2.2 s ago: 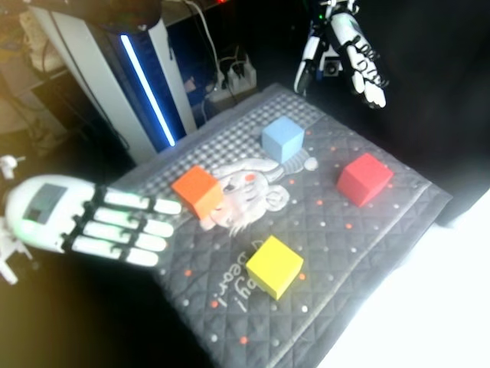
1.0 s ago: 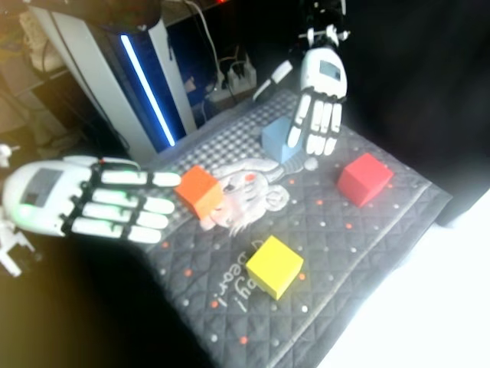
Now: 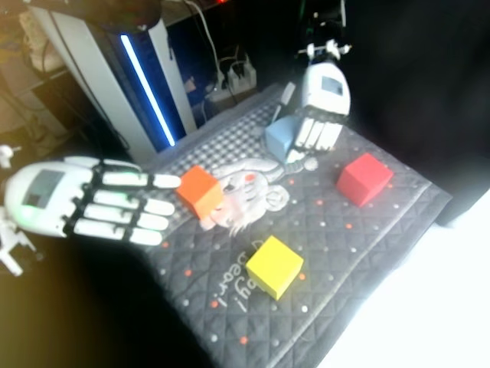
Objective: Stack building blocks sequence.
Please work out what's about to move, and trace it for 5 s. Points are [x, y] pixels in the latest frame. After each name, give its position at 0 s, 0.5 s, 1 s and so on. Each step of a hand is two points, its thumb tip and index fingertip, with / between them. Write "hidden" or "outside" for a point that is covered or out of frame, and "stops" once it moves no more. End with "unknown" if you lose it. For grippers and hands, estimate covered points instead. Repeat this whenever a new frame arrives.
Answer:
light blue cube: [286, 139] [328, 114] [357, 133] [376, 146] [377, 151] [378, 156] [378, 159] stops
left robot hand: [142, 173]/[181, 182] [142, 173]/[181, 182] [144, 174]/[182, 183] [145, 174]/[183, 184] [145, 175]/[184, 185] [146, 177]/[184, 185] [146, 177]/[184, 186] [146, 178]/[184, 188] [146, 178]/[183, 190] [146, 178]/[185, 189] [159, 160]/[200, 157]
right robot hand: [272, 124]/[289, 161] [309, 98]/[341, 133] [334, 123]/[376, 155] [350, 139]/[397, 170] [351, 143]/[399, 175] [352, 148]/[400, 180] [352, 150]/[403, 184] [350, 149]/[407, 184] [346, 147]/[410, 182] [328, 136]/[413, 169] [283, 98]/[356, 114]

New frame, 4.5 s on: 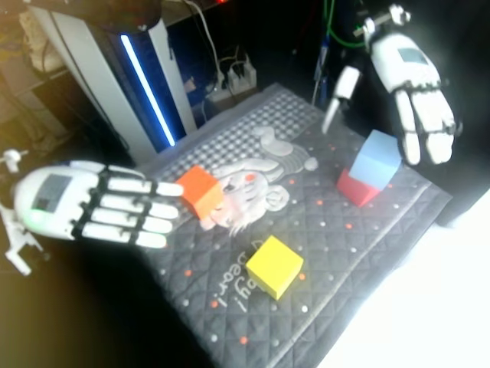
orange cube: [198, 192] [198, 192] [198, 192] [198, 192] [200, 194] [216, 204] [255, 221] [277, 246] [277, 259] [280, 253] [279, 253]
left robot hand: [146, 178]/[184, 190] [160, 158]/[202, 153] [168, 159]/[215, 153] [174, 170]/[226, 169] [179, 181]/[235, 185] [194, 190]/[251, 196] [227, 203]/[297, 209] [249, 225]/[324, 249] [250, 239]/[323, 275] [254, 233]/[327, 266] [253, 232]/[327, 265]
right robot hand: [324, 133]/[413, 163] [278, 94]/[349, 108] [267, 82]/[333, 90] [269, 83]/[336, 88] [271, 84]/[339, 90] [272, 84]/[338, 98] [272, 82]/[339, 98] [273, 83]/[340, 96] [272, 83]/[339, 97] stops

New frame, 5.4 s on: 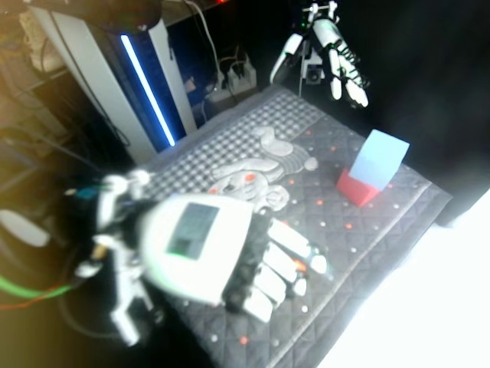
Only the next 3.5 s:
orange cube: [275, 254] [286, 238] [279, 245] [276, 242] [277, 245] [278, 247] stops
left robot hand: [249, 233]/[326, 268] [260, 219]/[335, 248] [252, 225]/[325, 257] [250, 223]/[322, 252] [250, 225]/[322, 255] [249, 225]/[329, 251] [247, 225]/[336, 248] [247, 225]/[340, 245]

